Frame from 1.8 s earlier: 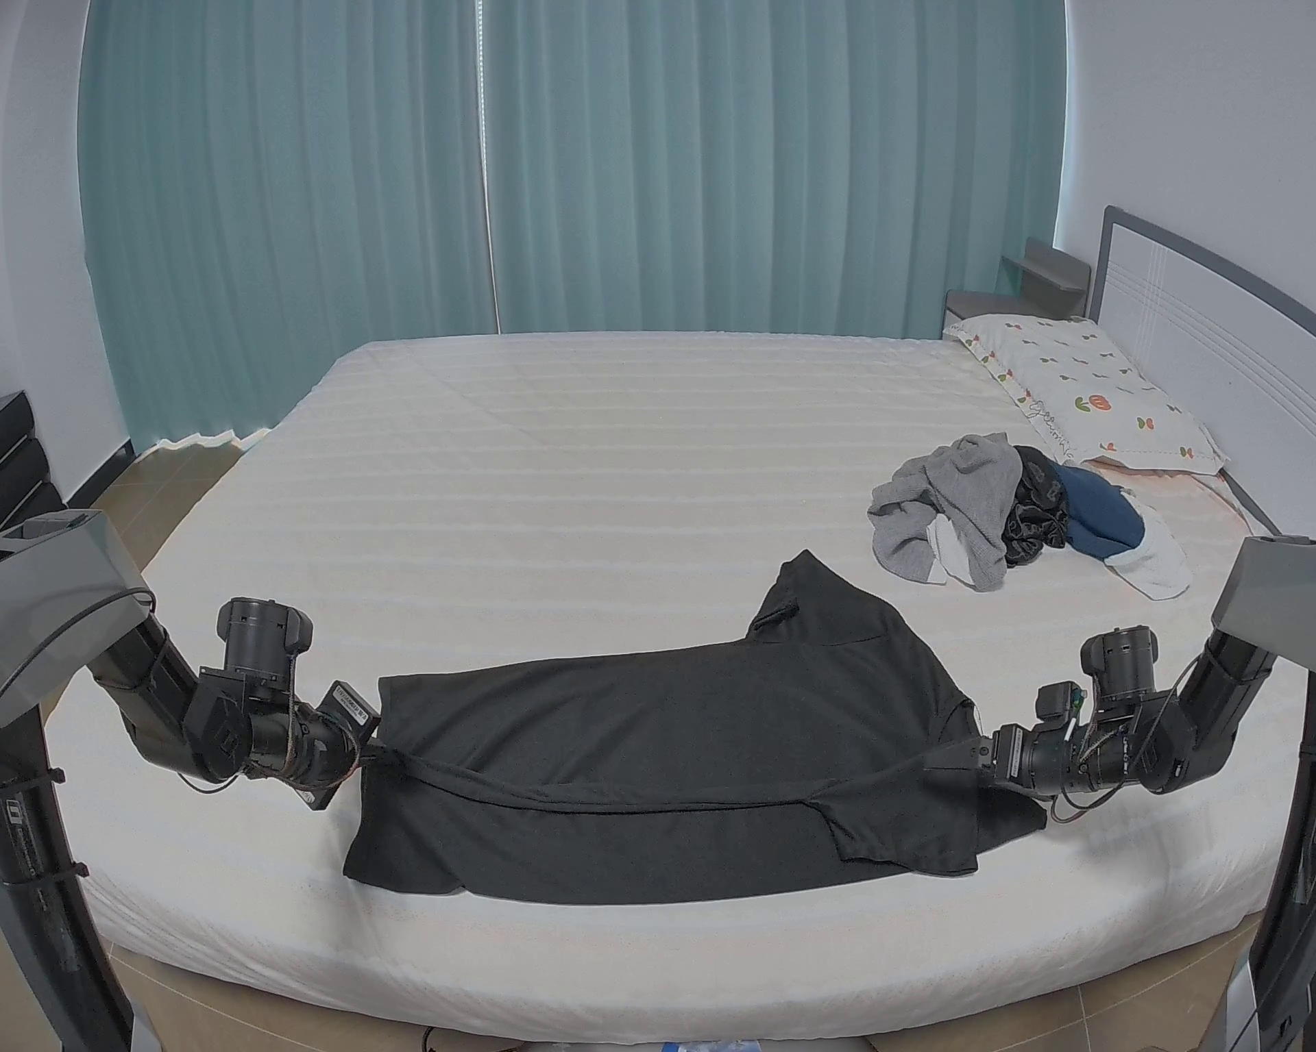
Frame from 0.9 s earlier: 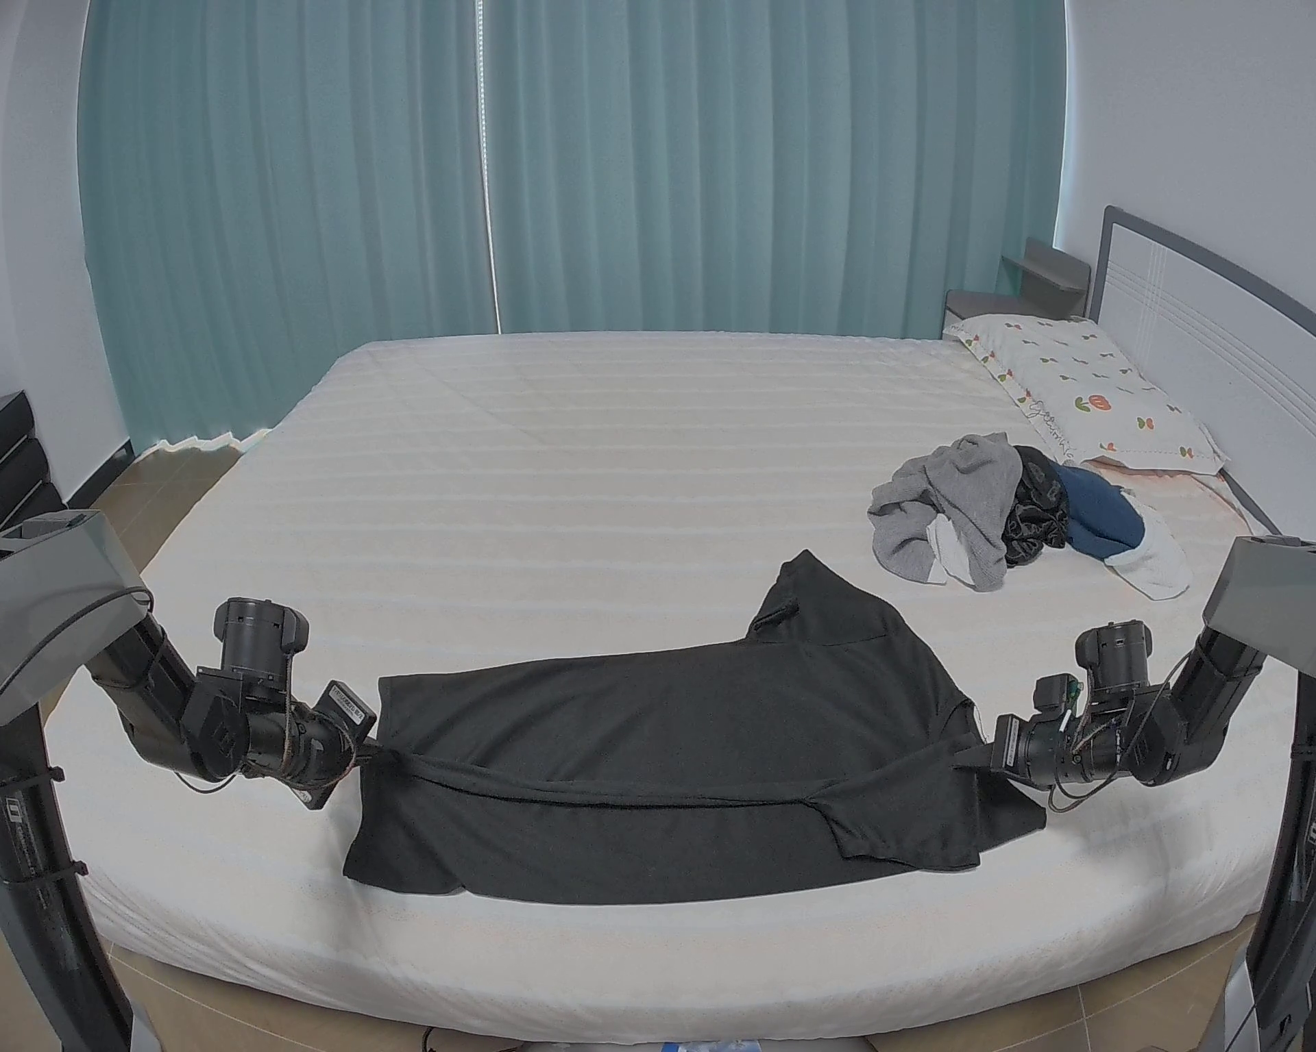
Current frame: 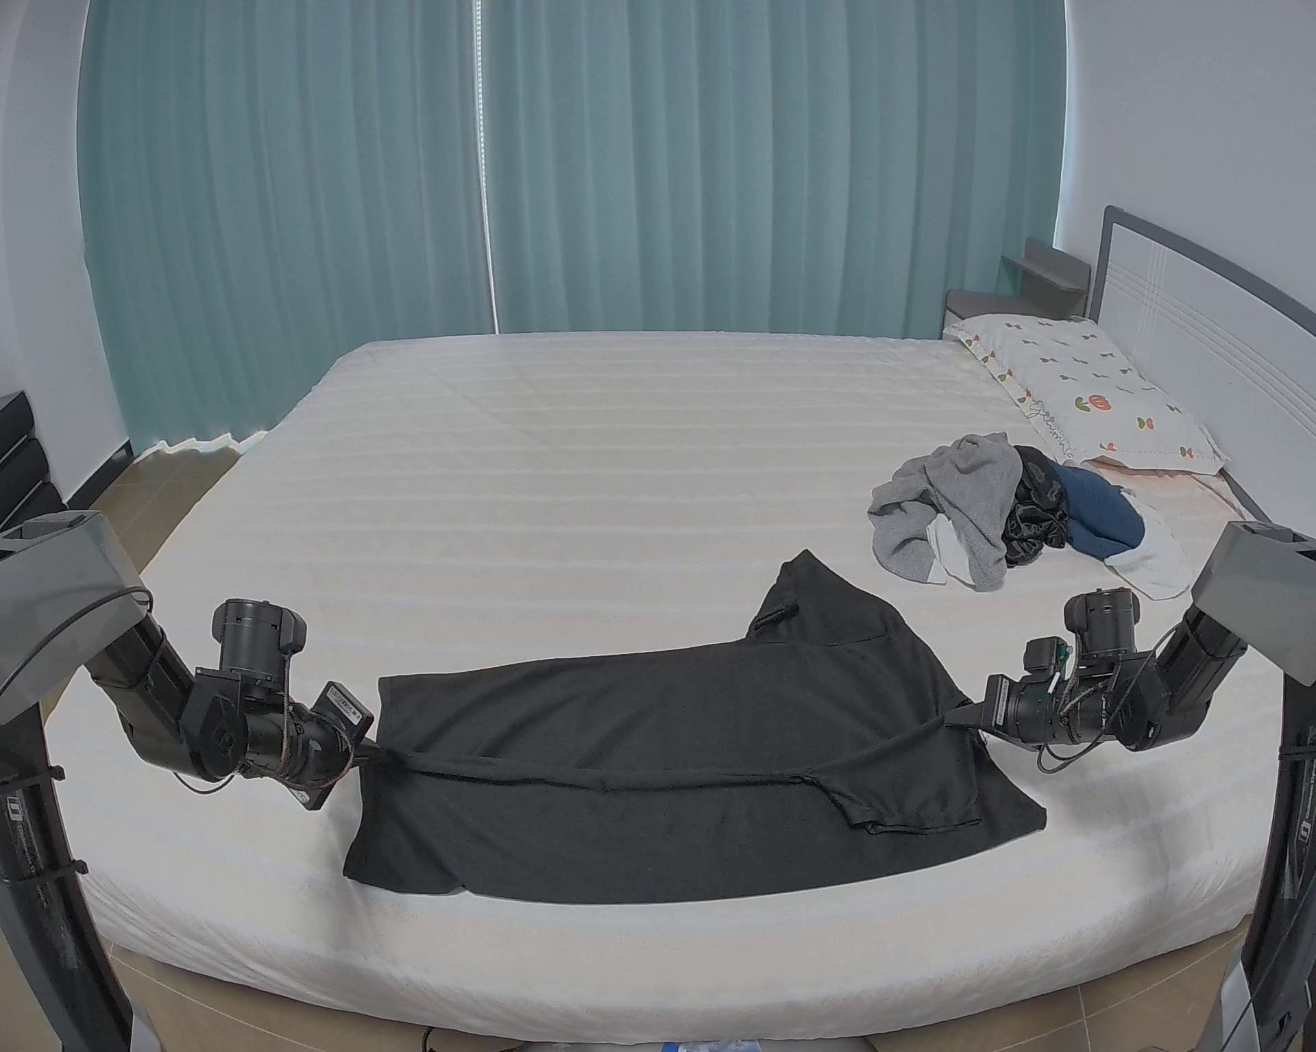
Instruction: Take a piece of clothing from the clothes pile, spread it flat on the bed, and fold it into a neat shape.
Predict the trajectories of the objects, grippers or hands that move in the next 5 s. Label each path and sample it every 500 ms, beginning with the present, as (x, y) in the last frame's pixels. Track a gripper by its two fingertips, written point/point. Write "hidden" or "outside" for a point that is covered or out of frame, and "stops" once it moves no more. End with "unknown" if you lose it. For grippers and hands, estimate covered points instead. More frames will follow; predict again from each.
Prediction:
robot's left gripper: (372, 753)/(375, 749) (372, 756)/(375, 752) (372, 757)/(375, 753) (372, 756)/(375, 752) (372, 756)/(374, 752) (361, 758)/(364, 754) (335, 762)/(338, 758) (304, 793)/(307, 789) (290, 817)/(294, 814) (302, 813)/(306, 810) (336, 798)/(340, 795)
robot's right gripper: (948, 709)/(953, 711) (932, 685)/(978, 706) (914, 696)/(962, 708) (932, 711)/(947, 714) (957, 713)/(960, 713) (1013, 712)/(1015, 714) (1047, 722)/(1048, 723) (1070, 740)/(1072, 741) (1089, 767)/(1090, 767) (1072, 771)/(1074, 771) (1022, 751)/(1024, 751)

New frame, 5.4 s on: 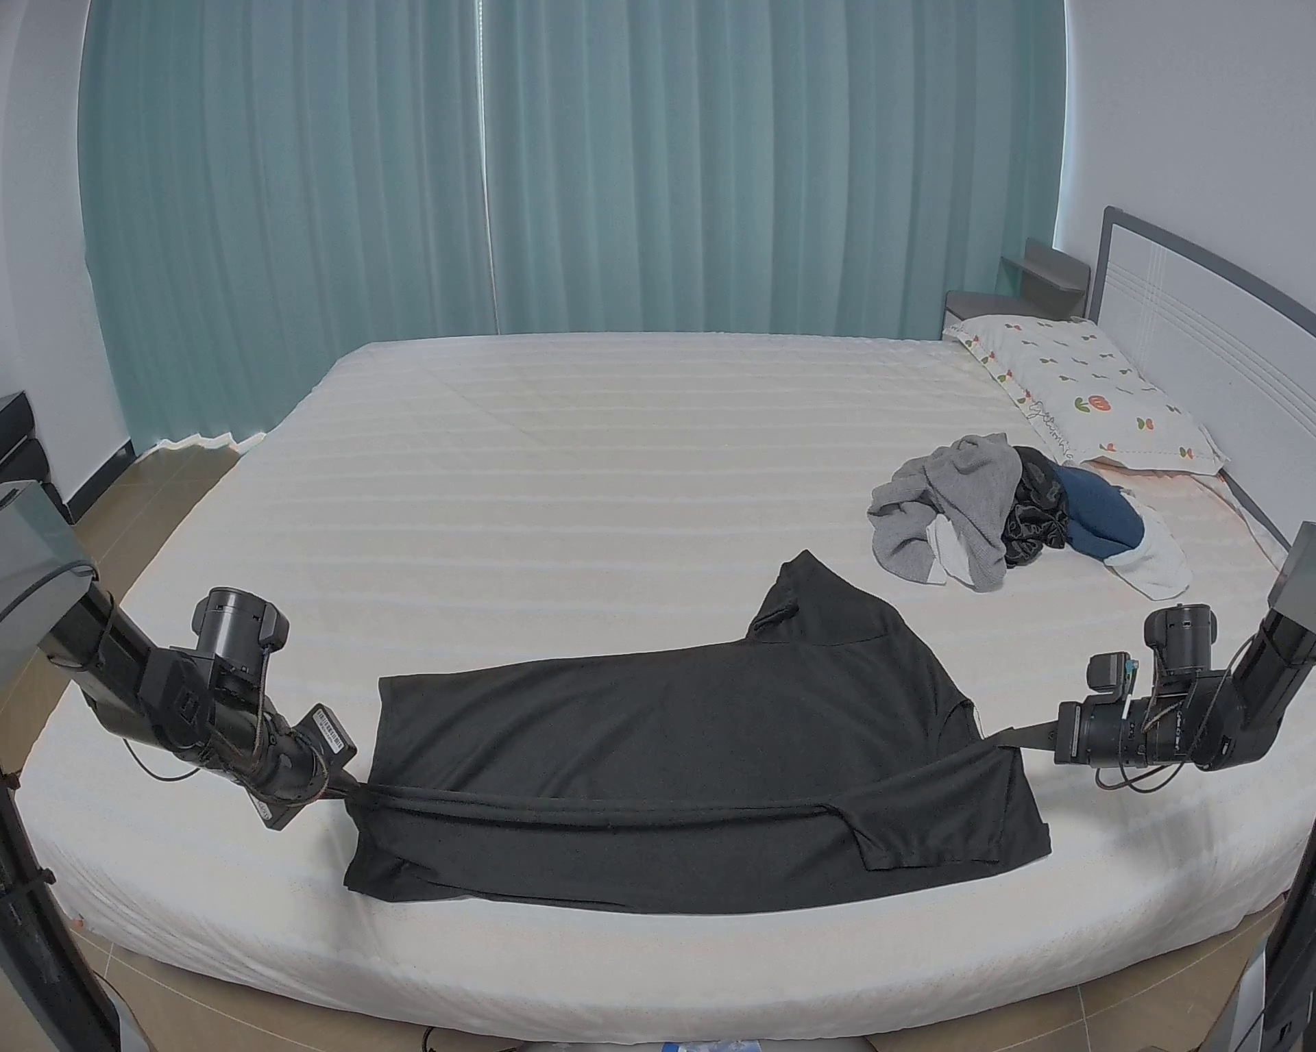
robot's left gripper: (353, 790)/(357, 786) (347, 774)/(351, 771) (318, 771)/(322, 767) (332, 772)/(336, 768) (348, 774)/(352, 771) (358, 780)/(362, 777) (331, 796)/(393, 733) (329, 786)/(387, 719) (340, 753)/(395, 684) (361, 719)/(416, 662) (387, 697)/(403, 681)
robot's right gripper: (1001, 728)/(1004, 728) (995, 723)/(997, 723) (995, 722)/(997, 722) (993, 719)/(995, 719) (986, 712)/(988, 713) (967, 712)/(969, 713) (940, 701)/(982, 719) (949, 676)/(988, 702) (945, 680)/(984, 706) (941, 681)/(981, 706) (936, 672)/(977, 696)

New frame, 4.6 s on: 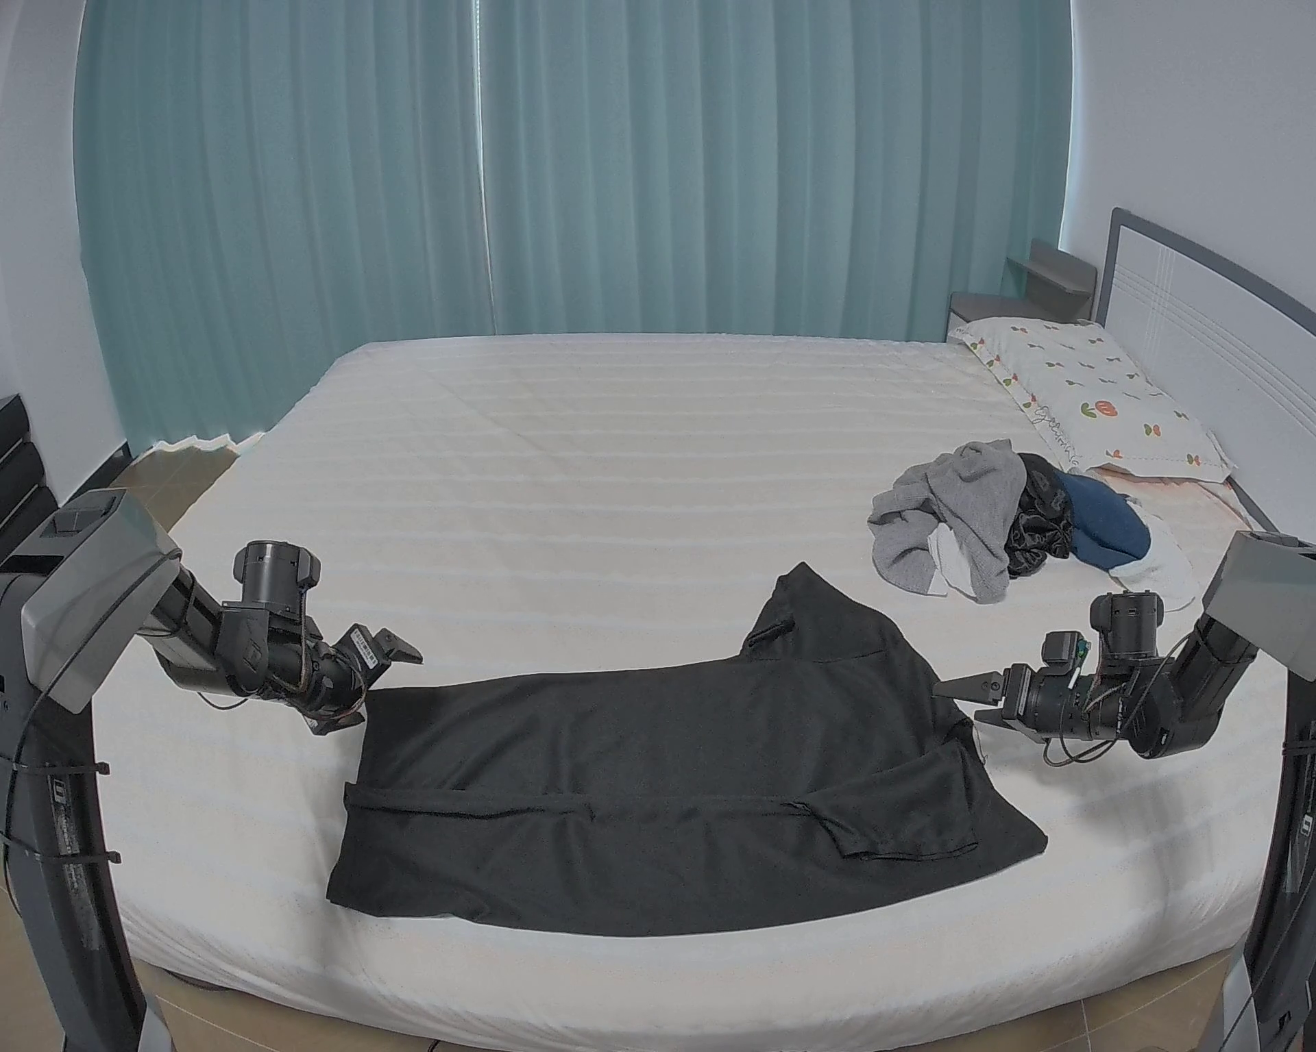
robot's left gripper: (363, 716)/(418, 660) (391, 693)/(395, 689) (384, 684)/(387, 681) (380, 683)/(383, 680) (380, 686)/(383, 682) (379, 682)/(382, 678) (366, 660)/(369, 657) (354, 650)/(357, 647) (352, 656)/(355, 652) (347, 688)/(350, 685) (342, 735)/(346, 732)
robot's right gripper: (940, 681)/(980, 707) (934, 664)/(978, 688) (902, 630)/(953, 653) (866, 600)/(920, 624) (852, 602)/(905, 627) (888, 610)/(891, 611) (915, 584)/(918, 586) (929, 564)/(931, 566) (937, 581)/(939, 584) (952, 618)/(954, 620) (970, 667)/(972, 669)

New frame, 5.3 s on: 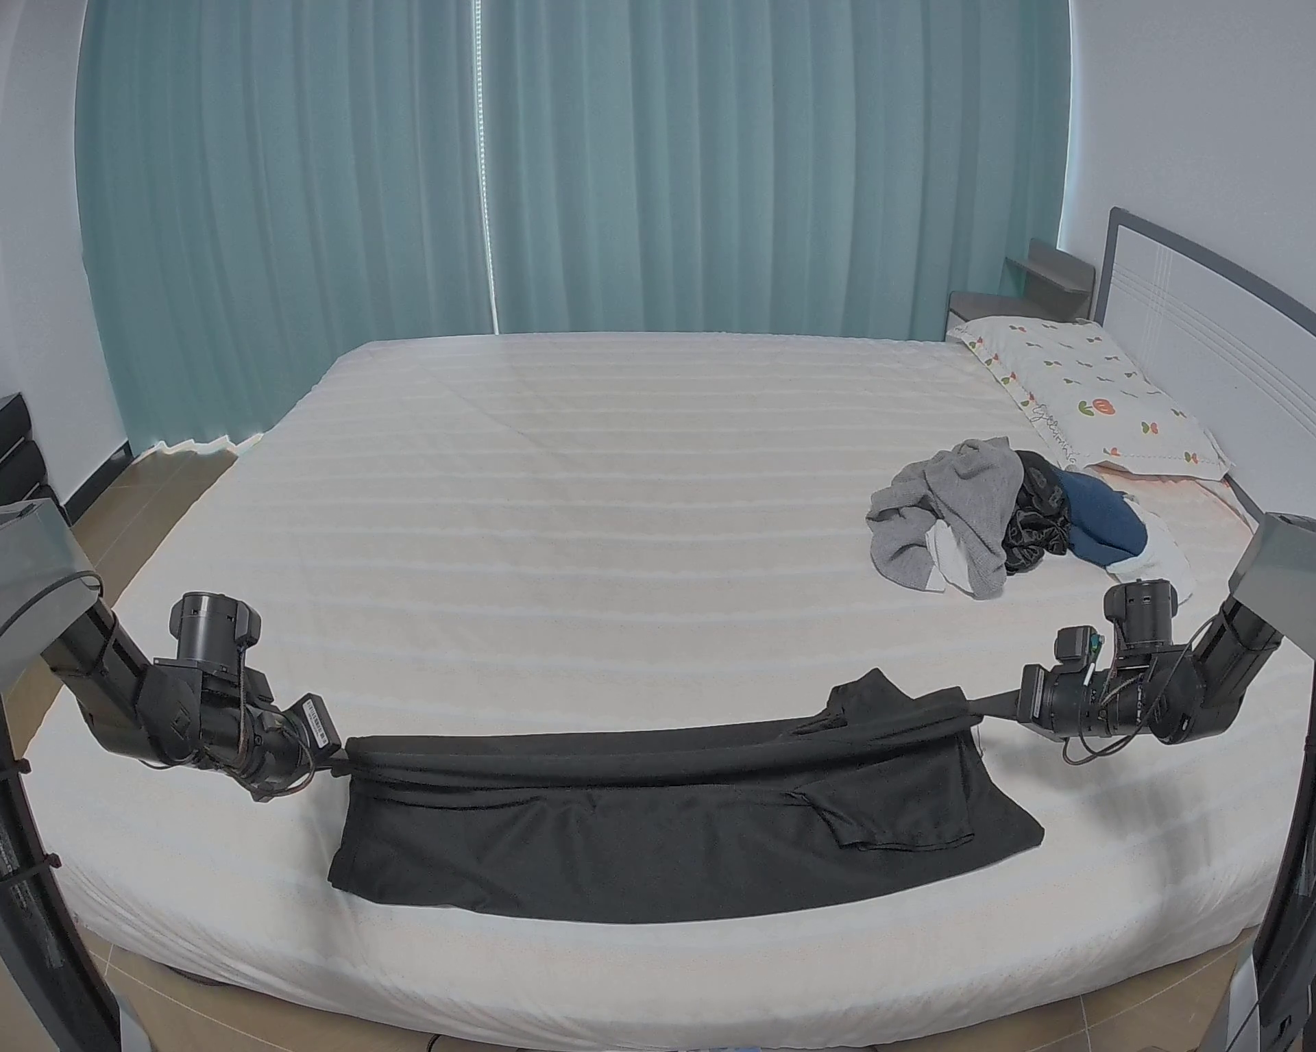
robot's left gripper: (340, 764)/(344, 762) (340, 797)/(344, 795) (348, 806)/(352, 804) (319, 821)/(391, 785) (318, 818)/(377, 759) (323, 826)/(377, 761) stops
robot's right gripper: (977, 701)/(979, 703) (980, 730)/(983, 730) (971, 743)/(974, 744) (950, 710)/(994, 728) (870, 683)/(924, 718) (809, 715)/(874, 748) (766, 708)/(834, 737) (741, 672)/(805, 711) (807, 623)/(866, 666) (897, 673)/(952, 701) (894, 699)/(949, 723)

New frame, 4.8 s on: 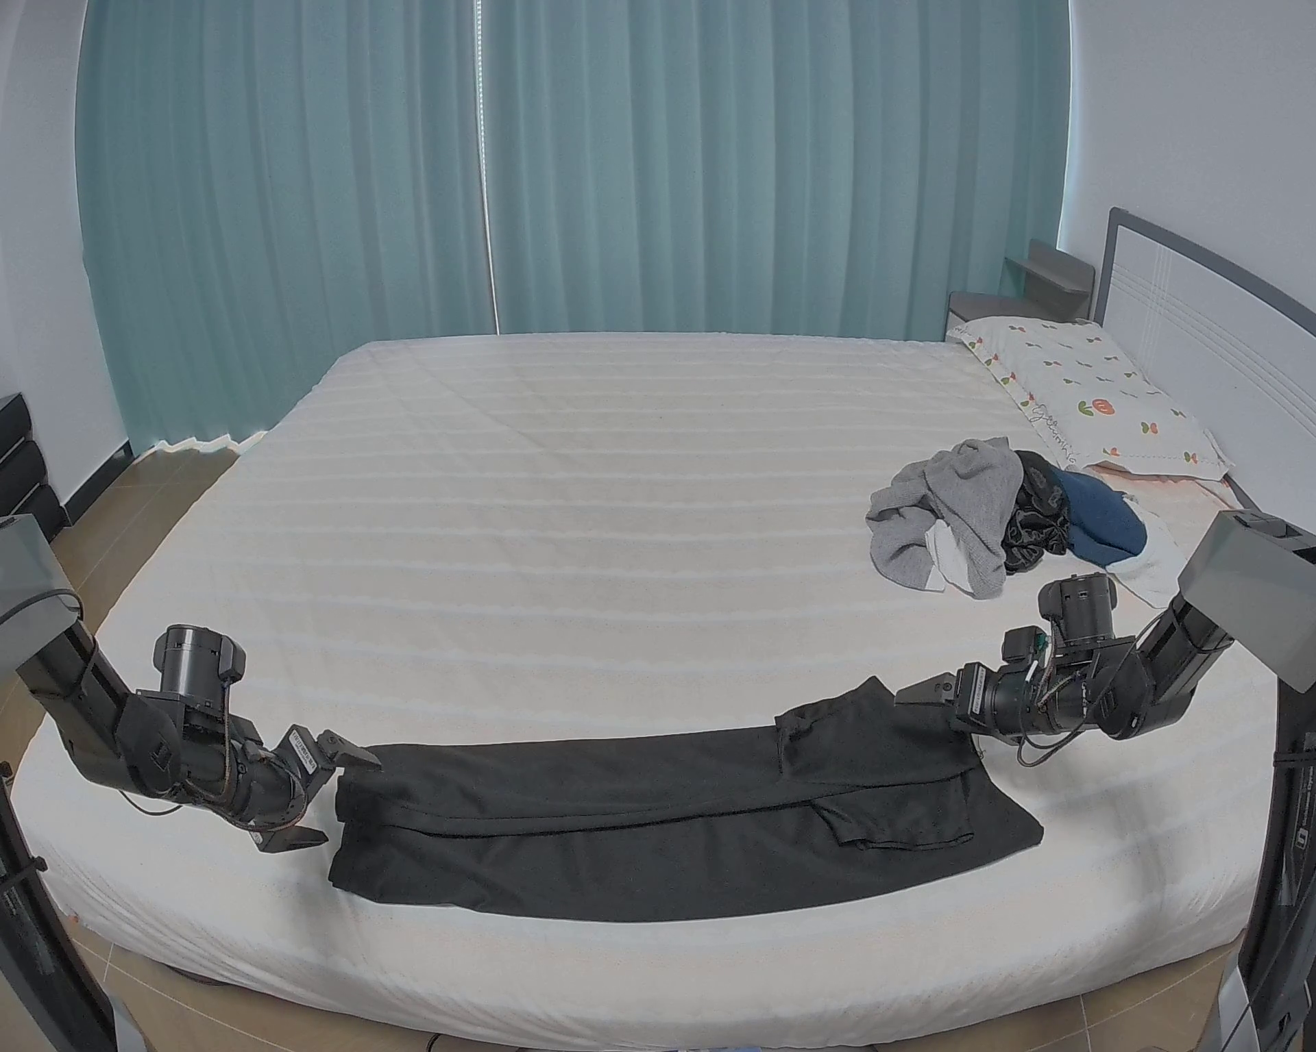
robot's left gripper: (325, 836)/(377, 768) (325, 836)/(378, 769) (325, 836)/(377, 768) (325, 836)/(377, 768) (325, 836)/(377, 768) (325, 835)/(377, 767) (325, 835)/(377, 767) (336, 827)/(388, 758) (369, 795)/(372, 791) (360, 756)/(363, 751) (358, 750)/(361, 745)
robot's right gripper: (899, 691)/(953, 717) (916, 722)/(929, 726) (939, 729)/(942, 730) (942, 721)/(961, 728) (902, 726)/(939, 736) (937, 734)/(940, 735) (951, 750)/(957, 751) (939, 724)/(990, 748) (968, 697)/(1012, 752) (943, 747)/(995, 806) (930, 740)/(983, 800)

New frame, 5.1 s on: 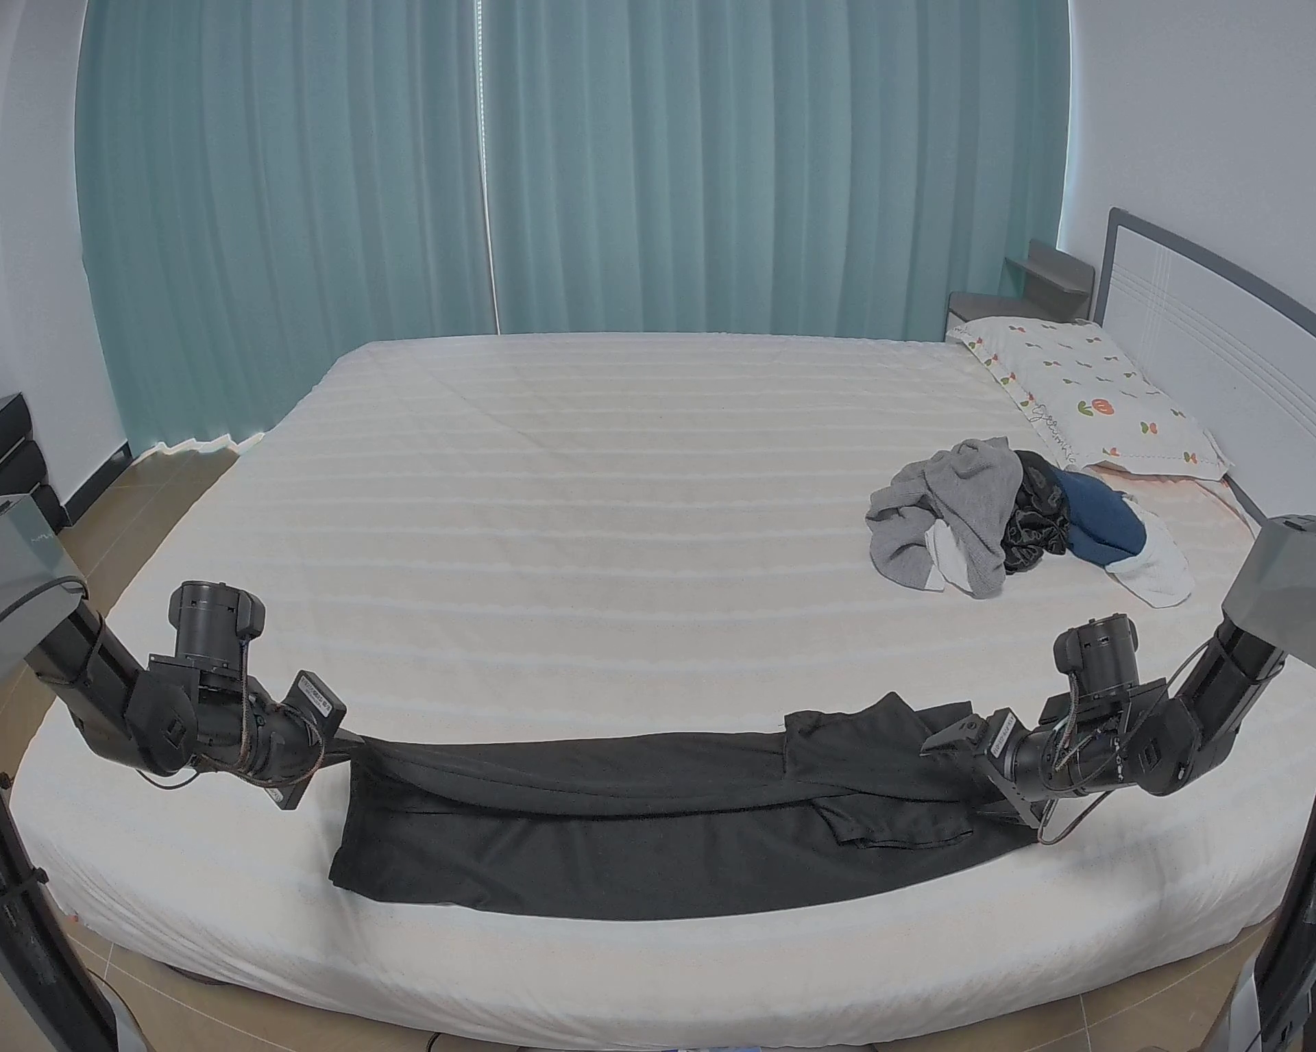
robot's left gripper: (358, 750)/(361, 745) (357, 748)/(360, 744) (357, 751)/(359, 746) (356, 753)/(359, 748) (356, 754)/(358, 749) (355, 753)/(358, 748) (354, 751)/(357, 747) (352, 750)/(355, 745) (352, 746)/(355, 741) (347, 683)/(349, 678) (348, 763)/(351, 760)
robot's right gripper: (929, 741)/(979, 797) (955, 767)/(958, 771) (940, 749)/(984, 797) (927, 743)/(977, 798) (954, 762)/(958, 766) (949, 755)/(969, 777) (927, 717)/(978, 776) (953, 746)/(956, 750) stops

